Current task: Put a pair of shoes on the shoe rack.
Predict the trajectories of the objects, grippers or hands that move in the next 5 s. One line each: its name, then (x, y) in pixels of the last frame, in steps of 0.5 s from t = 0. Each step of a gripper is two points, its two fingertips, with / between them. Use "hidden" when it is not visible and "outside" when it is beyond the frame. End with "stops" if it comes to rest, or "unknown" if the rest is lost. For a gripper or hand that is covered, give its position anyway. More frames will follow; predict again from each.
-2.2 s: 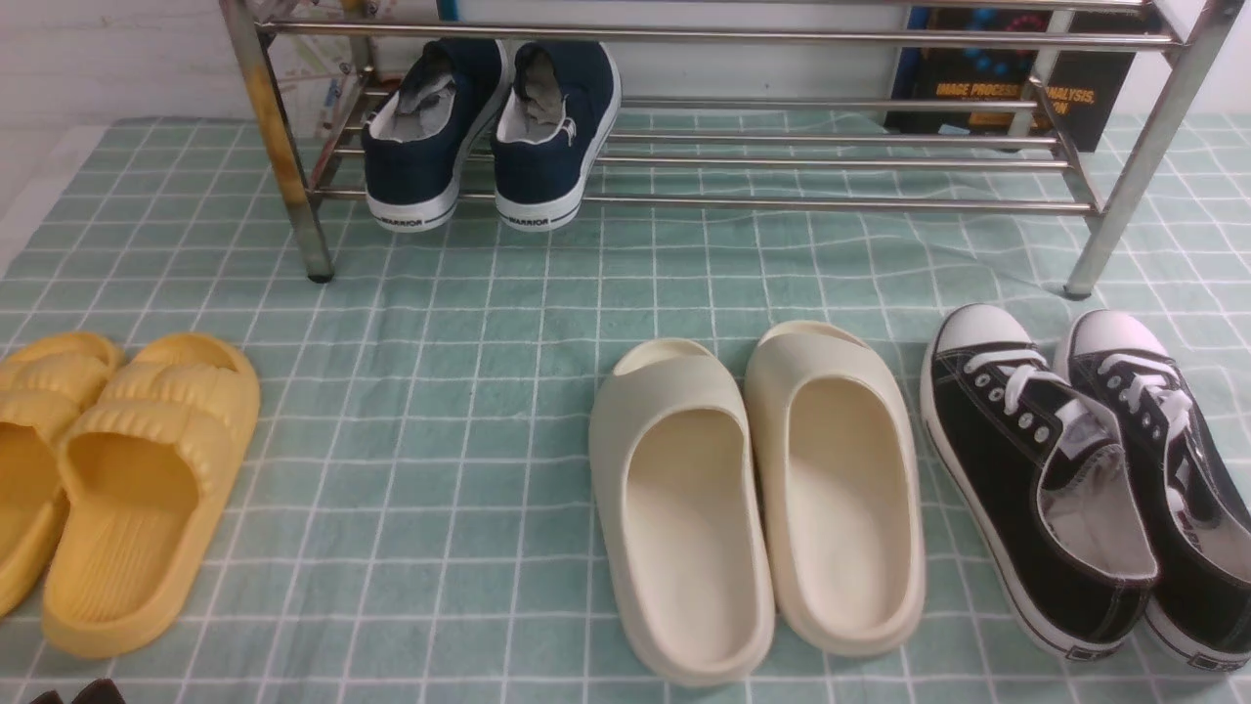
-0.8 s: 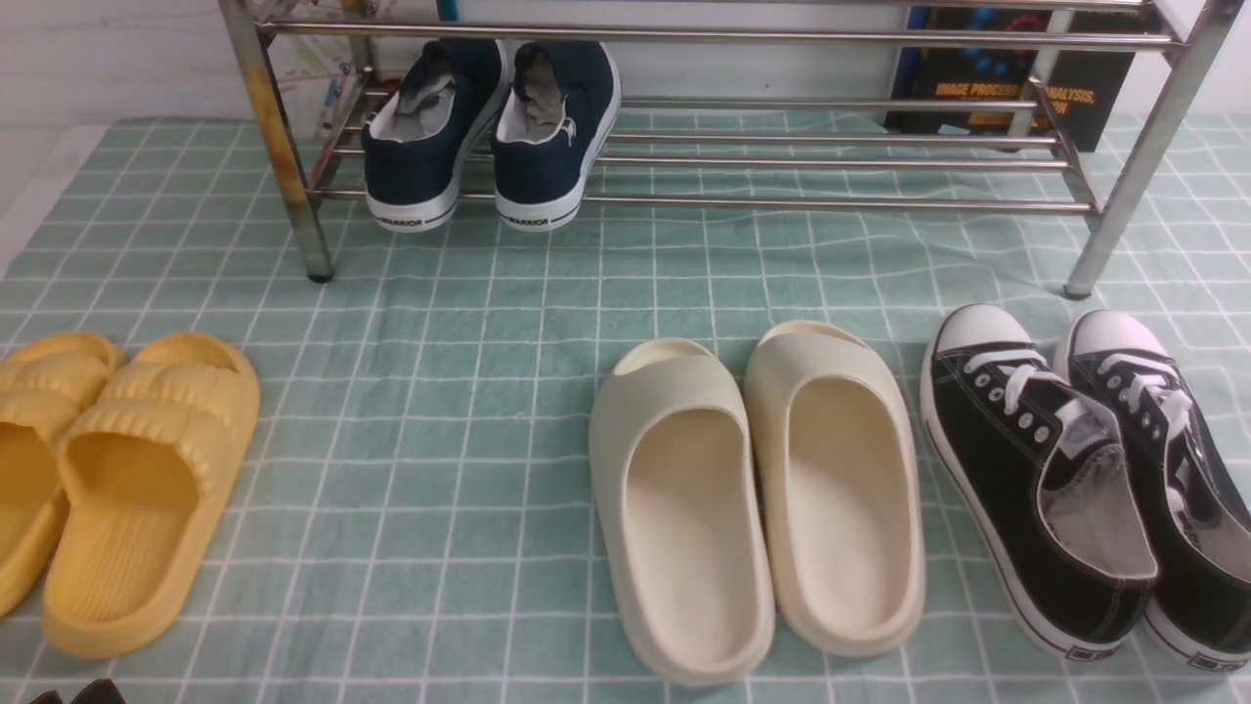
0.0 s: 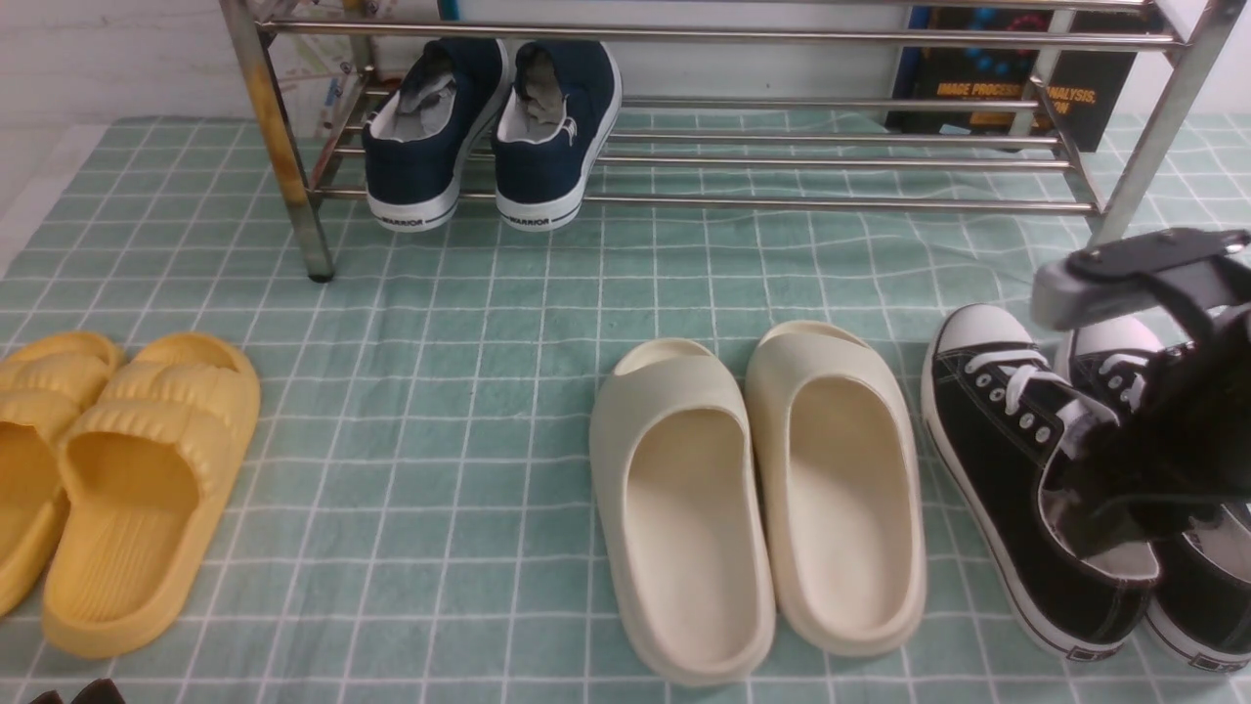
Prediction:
black canvas sneaker: (1034, 481) (1012, 416) (989, 351) (956, 278) (878, 174) (882, 157) (882, 144) (866, 151) (866, 151) (861, 148) (842, 139)
robot's right gripper: (1061, 547)/(1123, 525) (1008, 582)/(1066, 560) (1037, 542)/(1040, 541) (937, 339)/(939, 338) (868, 216)/(870, 215) (862, 195)/(864, 194) (872, 177)/(875, 176) (846, 165)/(880, 150) (920, 117)/(962, 98) (980, 265)/(980, 265) (896, 230)/(896, 230)

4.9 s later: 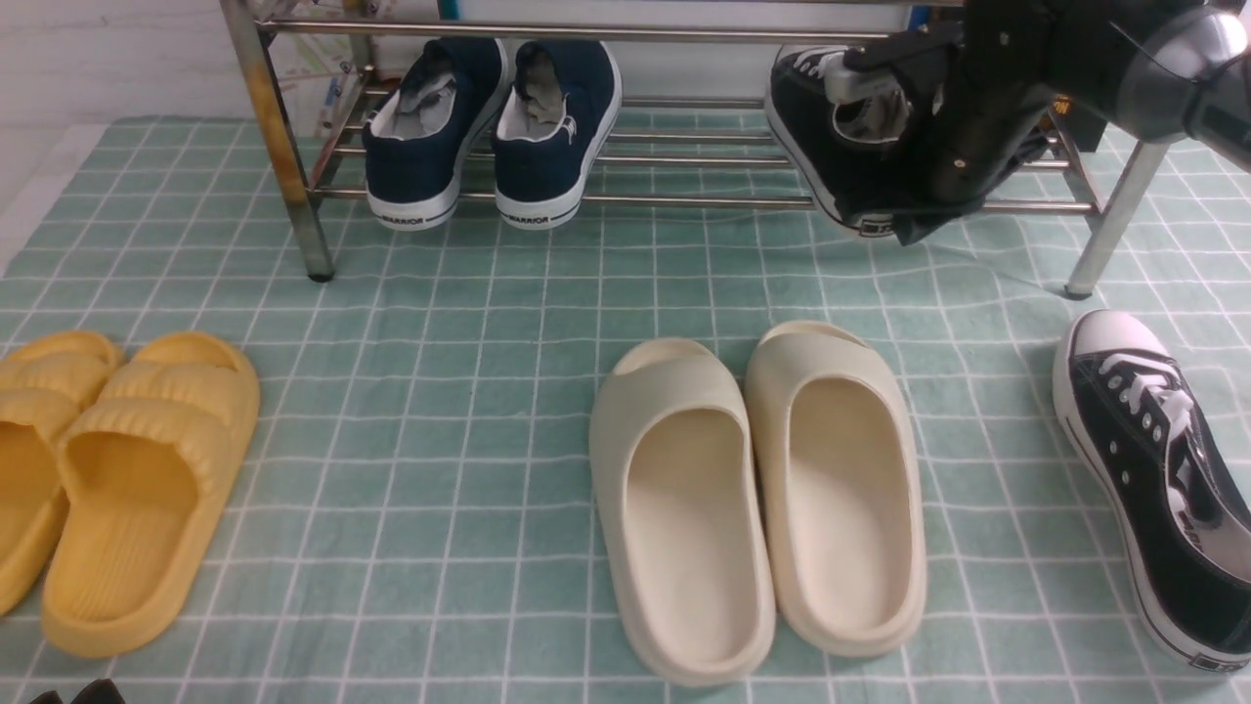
black canvas sneaker: (1167, 489) (1167, 489) (1167, 489) (1167, 489) (1175, 466) (1183, 444) (1098, 301) (1013, 158) (973, 143) stops
robot's right gripper: (899, 236)/(899, 236) (891, 243)/(913, 236) (963, 209)/(1047, 181) (1148, 508)/(1232, 492) (1147, 581)/(1206, 573) (1169, 527)/(1174, 527) (1071, 325)/(1075, 325) (994, 214)/(997, 214) (942, 194)/(953, 190) (969, 149)/(1036, 128) (1066, 202)/(1092, 194)

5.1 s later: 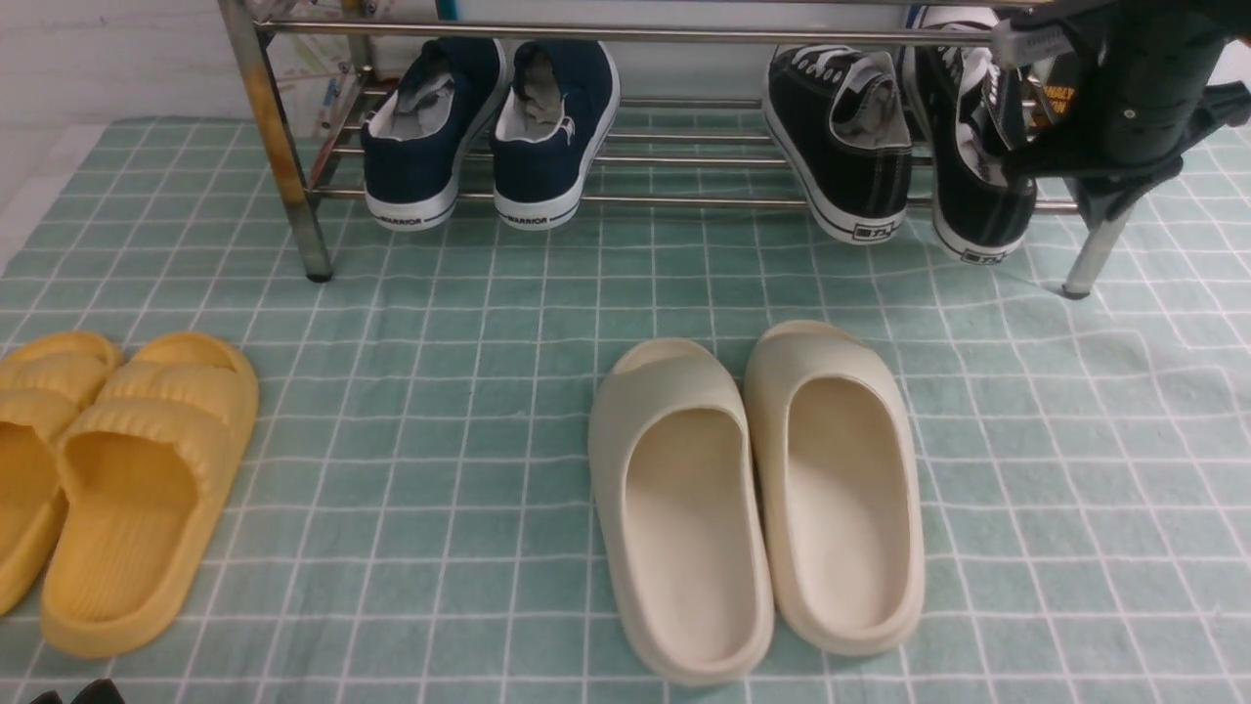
robot's right gripper: (1076, 221)/(1091, 217) (1031, 235)/(1038, 234) (944, 202)/(1010, 183) (938, 207)/(992, 189) (968, 192)/(971, 191) (972, 176)/(975, 174) (947, 164)/(949, 162) (934, 169)/(967, 152) (1025, 87)/(1084, 65) (1230, 133)/(1230, 133) outside

